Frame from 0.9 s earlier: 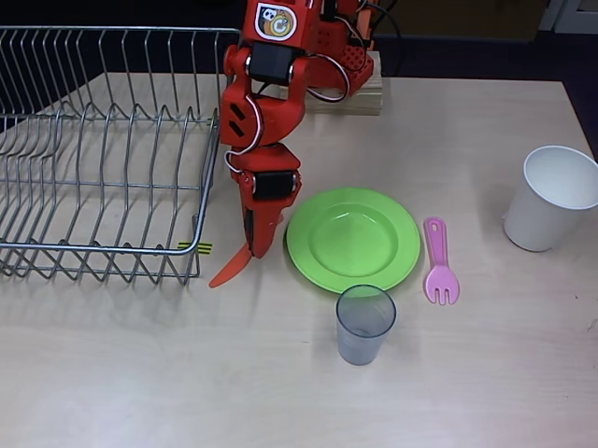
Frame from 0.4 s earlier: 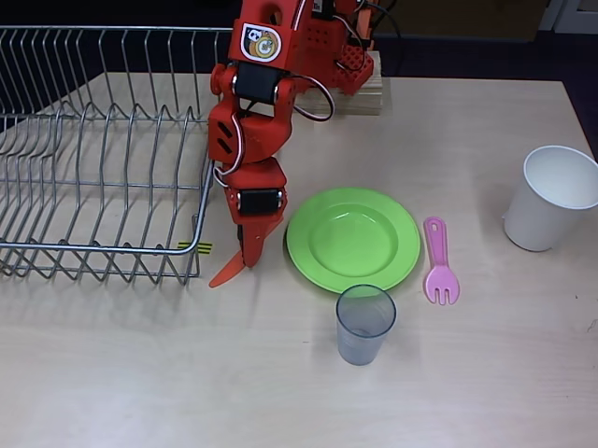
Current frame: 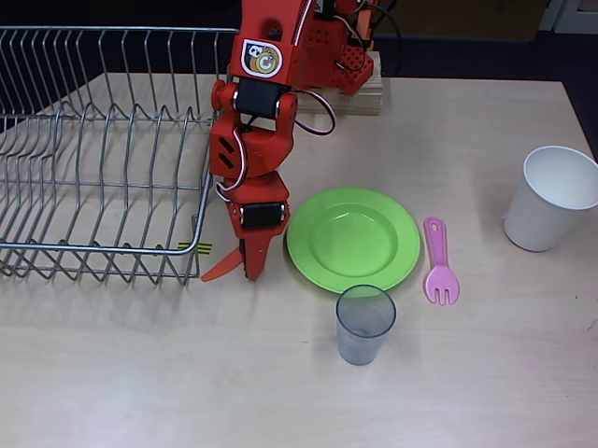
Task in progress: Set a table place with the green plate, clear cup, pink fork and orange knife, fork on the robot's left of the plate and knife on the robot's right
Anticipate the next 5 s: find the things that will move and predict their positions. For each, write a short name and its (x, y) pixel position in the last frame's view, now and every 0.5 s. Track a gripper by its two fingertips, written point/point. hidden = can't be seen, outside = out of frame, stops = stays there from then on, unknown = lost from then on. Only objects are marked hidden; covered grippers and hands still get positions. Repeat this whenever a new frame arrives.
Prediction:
gripper: (230, 265)/(230, 265) (250, 260)/(250, 260) (318, 220)/(318, 220) (363, 177)/(363, 177) (355, 164)/(355, 164) (356, 154)/(356, 154) stops

